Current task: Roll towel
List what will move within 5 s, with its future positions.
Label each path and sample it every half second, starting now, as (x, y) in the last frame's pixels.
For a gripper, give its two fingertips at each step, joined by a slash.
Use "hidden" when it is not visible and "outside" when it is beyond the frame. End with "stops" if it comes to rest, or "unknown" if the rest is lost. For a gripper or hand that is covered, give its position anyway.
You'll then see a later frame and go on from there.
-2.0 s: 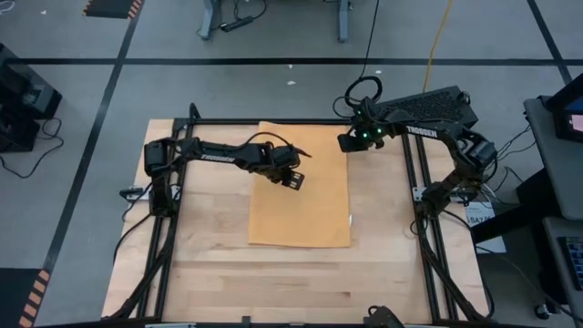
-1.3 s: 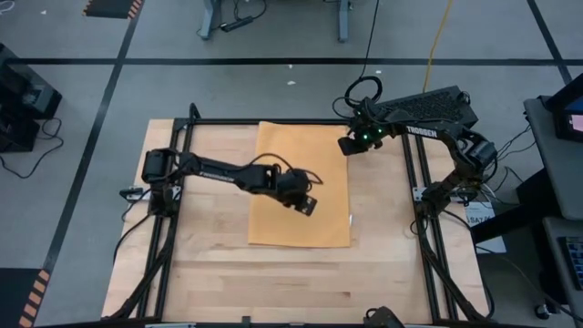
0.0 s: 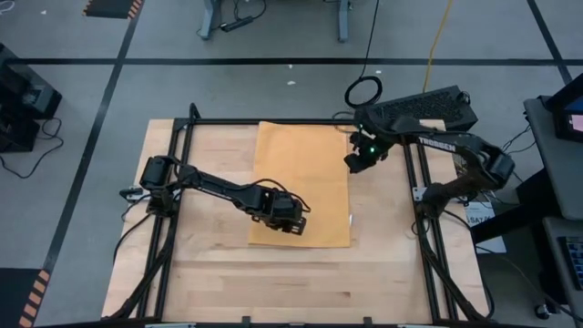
robot's left gripper: (285, 225)/(290, 227) (285, 221)/(290, 224) (290, 237)/(296, 240) (300, 254)/(305, 257) (298, 251)/(303, 255) (297, 259)/(301, 264) (294, 264)/(298, 268) (300, 256)/(304, 261) (321, 240)/(327, 257) (324, 243)/(330, 261) (329, 239)/(332, 250)
robot's right gripper: (350, 173)/(351, 172) (359, 201)/(361, 199) (355, 224)/(363, 220) (347, 242)/(357, 237) (348, 240)/(358, 239) (342, 243)/(353, 243) (343, 240)/(349, 241) (344, 241)/(345, 241) (333, 244)/(333, 244) (329, 243)/(329, 243) (328, 243)/(328, 243)

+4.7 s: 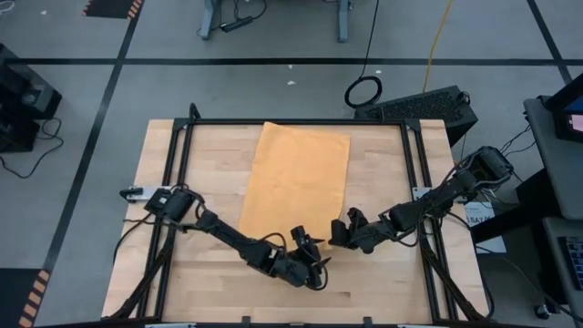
orange towel: (295, 188) (297, 195) (299, 201) (302, 209) stops
robot's left gripper: (325, 241)/(331, 258) (329, 242)/(331, 246) (329, 254)/(329, 254) (329, 263)/(329, 263) (330, 271)/(330, 271) (329, 270)/(329, 271) (328, 272)/(330, 276) (315, 260)/(320, 277) (319, 248)/(326, 267) (319, 243)/(325, 262) (320, 252)/(322, 259)
robot's right gripper: (329, 243)/(329, 243) (328, 242)/(328, 242) (329, 247)/(334, 248) (345, 260)/(343, 249) (344, 270)/(337, 257) (337, 269)/(333, 261) (335, 265)/(335, 265) (332, 261)/(332, 261) (328, 258)/(328, 258) stops

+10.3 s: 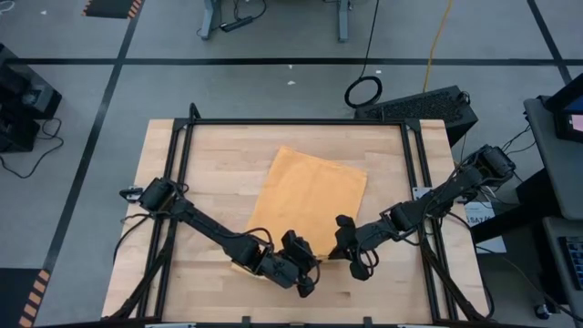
orange towel: (302, 213) (302, 213) (302, 213) (302, 213) (302, 213) (302, 213) (301, 214) (296, 219) (288, 226) (284, 227) (281, 228)
robot's left gripper: (321, 260)/(322, 261) (323, 261)/(323, 261) (321, 262)/(321, 263) (321, 265)/(322, 266) (317, 258)/(322, 270) (319, 256)/(321, 262) (319, 262)/(320, 262) (299, 289)/(300, 290) (275, 291)/(275, 292) (265, 289)/(265, 290) (256, 290)/(256, 291)
robot's right gripper: (329, 259)/(329, 259) (332, 260)/(332, 258) (327, 267)/(323, 254) (324, 264)/(324, 263) (322, 259)/(322, 259) (322, 259)/(322, 259) (324, 261)/(323, 259) (353, 266)/(350, 256) (374, 239)/(371, 227) (361, 236)/(358, 226) (353, 238)/(351, 231)

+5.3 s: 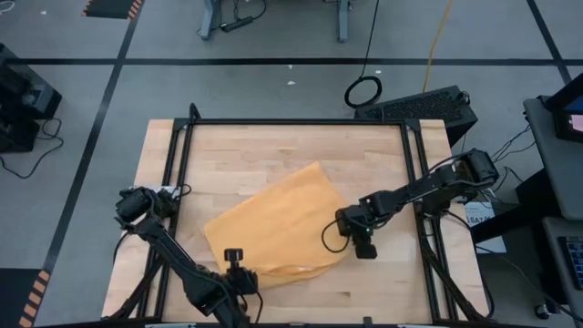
orange towel: (279, 229) (289, 233) (301, 240) (304, 243) (304, 243) (304, 243) (305, 245) (308, 247) (316, 255) (318, 262) (319, 274)
robot's left gripper: (250, 274)/(250, 275) (260, 238)/(260, 239) (254, 242)/(254, 243) (255, 241)/(255, 242) (255, 241)/(255, 242) (255, 243)/(255, 243) (254, 244)/(254, 245) (253, 245)/(253, 246) (256, 257)/(256, 258) (260, 274)/(260, 275) (254, 301)/(255, 302)
robot's right gripper: (357, 244)/(357, 243) (354, 271)/(355, 270) (359, 288)/(359, 287) (367, 291)/(366, 279) (386, 307)/(380, 293) (378, 305)/(372, 292) (375, 306)/(370, 297) (372, 306)/(372, 305) (383, 315)/(383, 315) (387, 294)/(387, 294) (409, 305)/(409, 305)

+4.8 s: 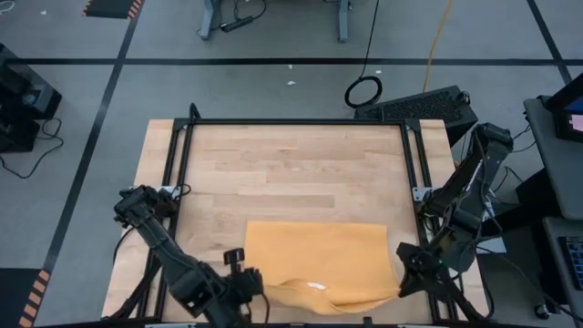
orange towel: (318, 265) (320, 287) (320, 282) stops
robot's left gripper: (258, 285)/(258, 286) (257, 295)/(258, 296) (257, 272)/(257, 273) (260, 266)/(261, 267) (259, 264)/(259, 265) (257, 263)/(257, 264) (257, 257)/(258, 258) (257, 254)/(258, 257) (256, 252)/(258, 254) (249, 250)/(253, 259) (240, 231)/(249, 242)
robot's right gripper: (401, 296)/(401, 296) (405, 302)/(405, 302) (393, 272)/(393, 272) (387, 266)/(387, 266) (386, 266)/(386, 266) (386, 258)/(386, 258) (387, 257)/(387, 257) (387, 256)/(390, 249) (386, 255)/(391, 248) (383, 255)/(388, 248) (381, 263)/(384, 255)

